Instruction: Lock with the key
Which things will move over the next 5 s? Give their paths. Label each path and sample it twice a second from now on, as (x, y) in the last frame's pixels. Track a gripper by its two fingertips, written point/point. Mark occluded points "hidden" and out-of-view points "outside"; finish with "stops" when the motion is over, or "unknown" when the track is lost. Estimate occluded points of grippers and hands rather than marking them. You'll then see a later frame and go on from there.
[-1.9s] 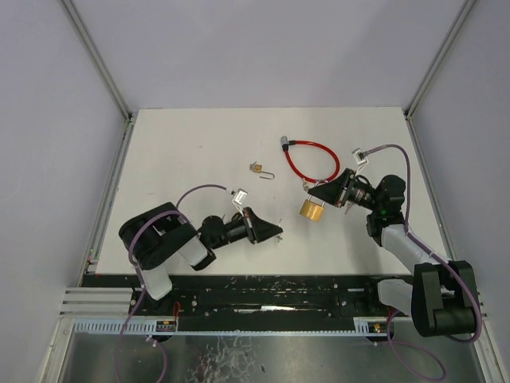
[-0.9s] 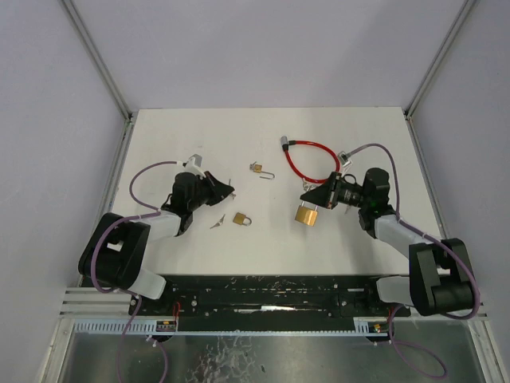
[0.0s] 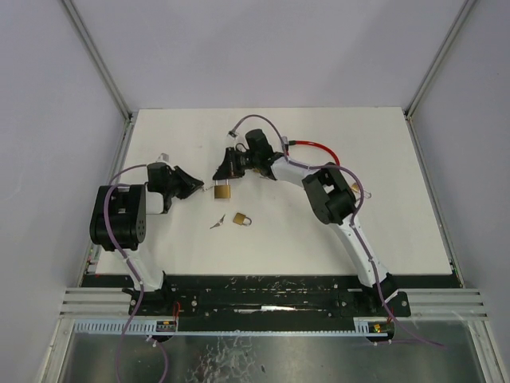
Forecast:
small long-shackle brass padlock: (263, 172) (263, 172) (263, 172) (263, 172) (263, 172) (263, 172) (263, 171) (267, 168) (270, 165) (278, 176) (290, 206)
small padlock's silver keys: hidden (253, 166) (253, 166) (253, 166) (253, 166) (253, 166) (253, 166) (256, 163) (258, 160) (265, 172) (276, 202)
robot's left gripper: (199, 182)/(201, 181) (186, 175)/(191, 171) (165, 178)/(178, 168) (192, 183)/(205, 175) (196, 189)/(214, 182) (195, 190)/(213, 183) (195, 190)/(213, 183) (195, 190)/(213, 183) (204, 192)/(220, 186) (233, 195)/(243, 194) (249, 194)/(257, 194)
robot's right gripper: (214, 178)/(214, 178) (203, 173)/(213, 170) (222, 160)/(231, 150) (249, 164)/(255, 150) (264, 174)/(270, 163) (261, 168)/(266, 158) (259, 172)/(264, 158) (258, 172)/(261, 164) (260, 173)/(262, 167) (274, 171)/(275, 162) (286, 216)/(286, 208)

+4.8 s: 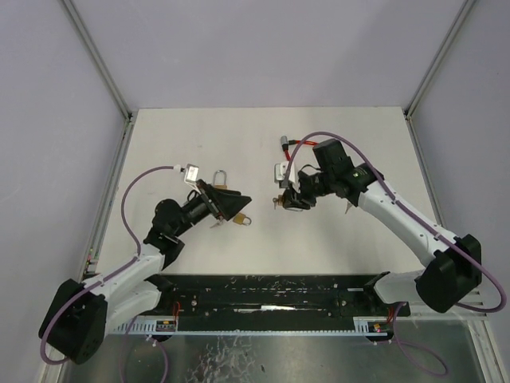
small long-shackle brass padlock: (290, 204) (290, 209) (290, 214) (289, 216) (286, 218) (286, 212) stops
small padlock's silver keys: (276, 202) hidden hidden hidden (275, 219) hidden hidden (276, 208) (275, 210) (272, 214) (272, 215)
robot's left gripper: (242, 193)/(252, 197) (269, 203)/(278, 202) (280, 207)/(286, 206) (285, 210)/(285, 210) (282, 213)/(282, 213) (279, 207)/(280, 207) (279, 200)/(279, 200) (279, 198)/(278, 198) (279, 198)/(278, 198) (267, 195)/(267, 197) (246, 191)/(255, 206)
robot's right gripper: (284, 205)/(283, 196) (285, 217)/(285, 209) (284, 217)/(284, 208) (285, 217)/(284, 208) (286, 218)/(286, 198) (300, 222)/(297, 198) (300, 220)/(297, 201) (298, 213)/(297, 205) stops

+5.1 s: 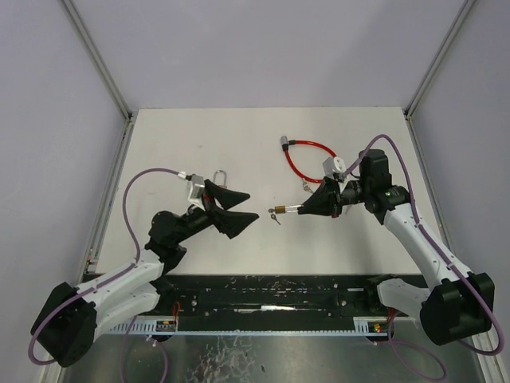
robot's left gripper: (251, 196)/(259, 213) (273, 205)/(278, 221) (285, 212)/(286, 214) (286, 216)/(286, 218) (281, 209)/(286, 219) (260, 205)/(270, 219) (272, 214)/(277, 221) (276, 215)/(278, 218) (273, 213)/(276, 217) stops

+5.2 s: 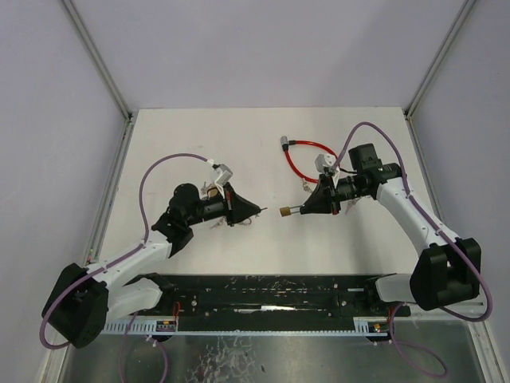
small long-shackle brass padlock: (291, 211) (293, 214) (296, 222) (295, 220) (285, 196) (265, 178) stops
small padlock's silver keys: (261, 211) (262, 218) (271, 223) (280, 214) (270, 179) (256, 173) stops
robot's left gripper: (262, 209)/(262, 210) (261, 214)/(262, 214) (271, 224)/(272, 225) (282, 224)/(283, 224) (267, 170)/(268, 170) (256, 166)/(258, 166) (240, 157)/(243, 156) (219, 162)/(234, 161) (212, 157)/(230, 159) (193, 133)/(216, 140) (179, 127)/(206, 139)
robot's right gripper: (300, 210)/(300, 210) (302, 212)/(302, 212) (306, 222)/(306, 222) (305, 227)/(305, 227) (293, 191)/(293, 191) (271, 177)/(271, 177) (269, 175)/(274, 174) (282, 170)/(289, 163) (316, 161)/(333, 135) (341, 132)/(371, 110) (361, 125)/(398, 105)

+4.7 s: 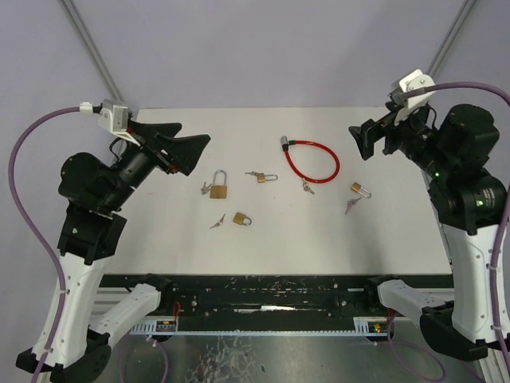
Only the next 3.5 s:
robot's left gripper: (182, 124)/(209, 134) (180, 130)/(206, 143) (182, 136)/(208, 150) (188, 141)/(213, 155) (190, 142)/(215, 157) stops
robot's right gripper: (351, 127)/(385, 104) (367, 122)/(406, 105) (371, 129)/(412, 111) (370, 136)/(409, 117) (370, 137)/(410, 118) (372, 137)/(412, 119) stops

